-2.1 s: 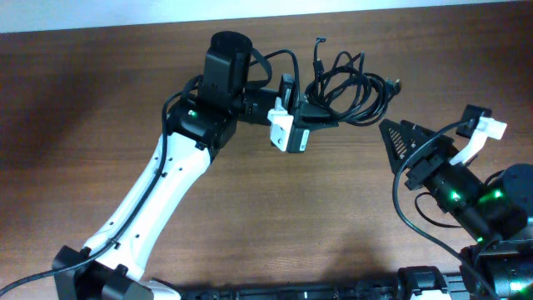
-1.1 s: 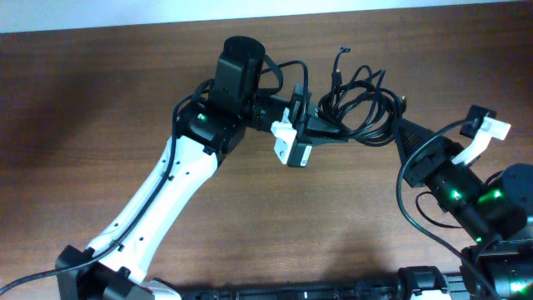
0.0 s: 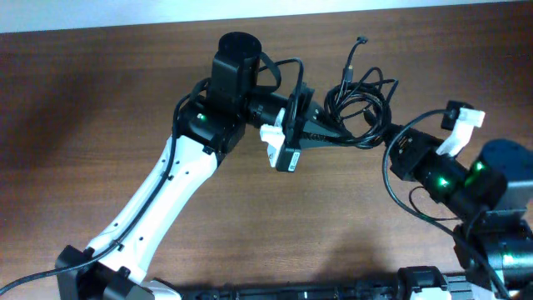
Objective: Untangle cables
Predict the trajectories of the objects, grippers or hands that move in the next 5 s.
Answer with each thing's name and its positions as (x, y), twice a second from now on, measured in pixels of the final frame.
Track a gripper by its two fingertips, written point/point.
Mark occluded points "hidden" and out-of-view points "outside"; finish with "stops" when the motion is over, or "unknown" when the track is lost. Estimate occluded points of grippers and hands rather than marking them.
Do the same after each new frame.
tangled black cable bundle: (360, 107) (359, 107) (355, 111) (342, 106) (331, 98) (340, 120) (344, 135) (341, 145) (341, 148) (343, 138) (342, 126)
robot's left gripper: (349, 139)/(348, 141) (348, 138)/(347, 140) (338, 131)/(337, 133) (338, 117)/(338, 119) (320, 72)/(321, 73) (336, 101)/(337, 102) (338, 117)/(338, 118) (332, 84)/(338, 128) (315, 77)/(314, 126) (301, 85)/(312, 123) (309, 93)/(326, 130)
robot's right gripper: (384, 127)/(384, 127) (376, 125)/(376, 125) (368, 119)/(381, 120) (373, 128)/(387, 128) (375, 130)/(394, 127) (367, 145)/(388, 126) (365, 149)/(366, 147) (368, 150)/(368, 150) (370, 153)/(370, 153) (372, 145)/(372, 145) (372, 129)/(372, 129)

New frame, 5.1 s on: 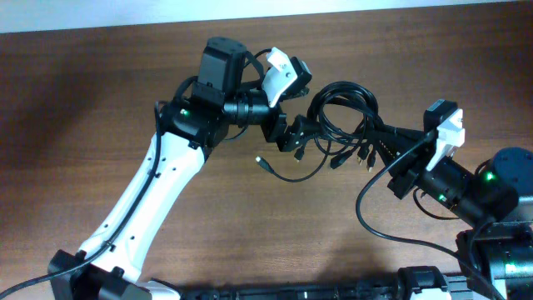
tangled black cable bundle: (341, 123) (348, 122) (350, 129) (349, 133) (346, 135) (344, 138) (346, 140) (349, 147) (342, 170) (315, 203) (315, 203)
robot's left gripper: (308, 93)/(326, 129) (316, 109)/(316, 109) (312, 99)/(323, 122) (308, 99)/(310, 130) (313, 98)/(310, 142) (333, 111)/(332, 146) (323, 106)/(326, 132) (332, 117)/(333, 134) (332, 112)/(334, 142) (306, 111)/(319, 140) (266, 145)/(288, 168)
robot's right gripper: (371, 129)/(371, 129) (373, 123)/(373, 123) (373, 120)/(373, 120) (373, 121)/(373, 121) (371, 122)/(371, 122) (369, 125)/(369, 125) (368, 127)/(368, 127) (365, 130)/(365, 130) (366, 129)/(366, 129) (362, 141)/(374, 133) (350, 150)/(371, 144)

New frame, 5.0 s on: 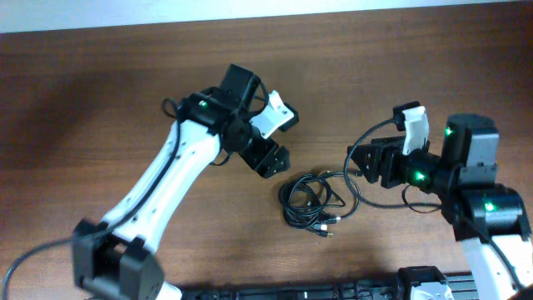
tangled black cable bundle: (315, 203) (315, 203) (315, 203) (315, 203) (315, 203) (316, 204) (315, 208) (317, 211) (322, 217) (322, 196) (335, 114)
robot's left gripper: (266, 145)/(288, 168) (274, 179)/(304, 197) (276, 201)/(304, 220) (300, 185)/(294, 221) (312, 206)/(299, 238) (310, 213)/(300, 237) (310, 215)/(302, 235) (308, 226)/(304, 237) (310, 227)/(309, 229) (315, 215)/(314, 217) (343, 117)/(343, 118)
robot's right gripper: (350, 150)/(371, 144) (357, 144)/(381, 143) (364, 143)/(390, 143) stops

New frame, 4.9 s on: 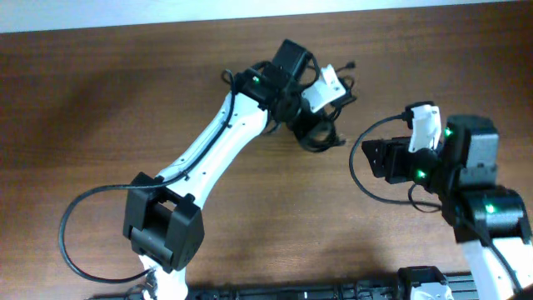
tangled black cable bundle: (325, 117) (376, 101) (379, 99) (329, 73) (297, 62) (331, 85) (354, 96) (376, 107) (349, 105) (332, 131) (329, 142)
robot's left gripper: (330, 127)/(331, 128) (376, 111)/(376, 112) (379, 123)/(378, 124) (309, 68)/(309, 70) (281, 56)/(281, 57) (316, 77)/(315, 79) (350, 101)/(350, 103) (362, 109)/(361, 110) (335, 60)/(335, 61) (289, 54)/(321, 68) (313, 81)/(321, 111)
robot's right gripper: (364, 145)/(390, 142) (374, 144)/(400, 144) (389, 136)/(417, 141) (406, 144)/(429, 151) (398, 149)/(419, 154) (359, 142)/(383, 130) (354, 144)/(377, 131) (364, 139)/(364, 138) (355, 144)/(355, 144) (348, 146)/(348, 146) (355, 135)/(356, 135)

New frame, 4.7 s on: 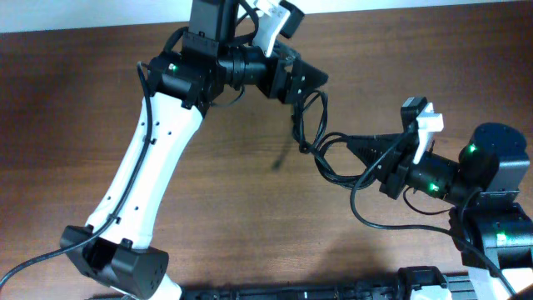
tangled black cable bundle: (326, 145) (330, 141) (331, 153) (331, 157) (329, 157) (329, 155) (326, 142) (324, 125) (333, 119) (337, 112) (329, 97)
robot's left gripper: (302, 60)/(326, 80) (313, 91)/(314, 138) (350, 120)/(333, 172) (346, 122)/(331, 170) (342, 133)/(332, 167) (340, 153)/(339, 155) (333, 144)/(333, 144) (329, 100)/(329, 100) (346, 107)/(346, 107) (348, 90)/(348, 90) (329, 63)/(329, 63)
robot's right gripper: (351, 142)/(351, 141) (355, 135)/(356, 135) (347, 144)/(347, 143) (343, 151)/(343, 151) (343, 150)/(343, 150) (343, 150)/(343, 150) (340, 155)/(356, 124) (355, 126)/(382, 115) (365, 117)/(376, 115) (366, 119)/(366, 119) (356, 129)/(356, 129)

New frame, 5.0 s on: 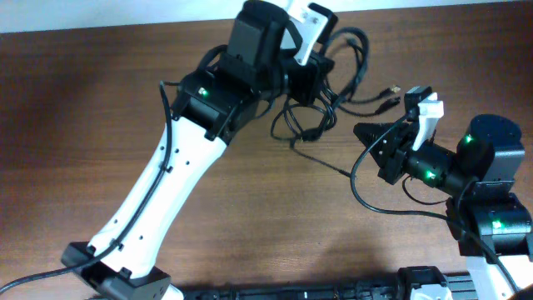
tangled black cable bundle: (329, 97) (335, 86) (347, 101) (346, 104) (325, 96) (301, 87) (302, 80) (326, 73) (337, 84) (342, 101) (323, 117)
robot's left gripper: (329, 63)/(329, 63) (321, 61)/(321, 61) (339, 79)/(339, 79) (337, 78)/(337, 78) (314, 61)/(314, 61) (281, 48)/(281, 48) (289, 55)/(289, 55) (317, 48)/(317, 48) (330, 56)/(330, 56) (338, 64)/(338, 64) (289, 42)/(328, 65)
robot's right gripper: (356, 129)/(356, 129) (351, 132)/(366, 123) (359, 116)/(376, 108) (363, 113)/(363, 113) (342, 135)/(342, 135) (339, 142)/(339, 142) (344, 132)/(363, 118) (341, 132)/(362, 118) (337, 137)/(361, 111) (344, 125)/(352, 117) (339, 132)/(339, 132)

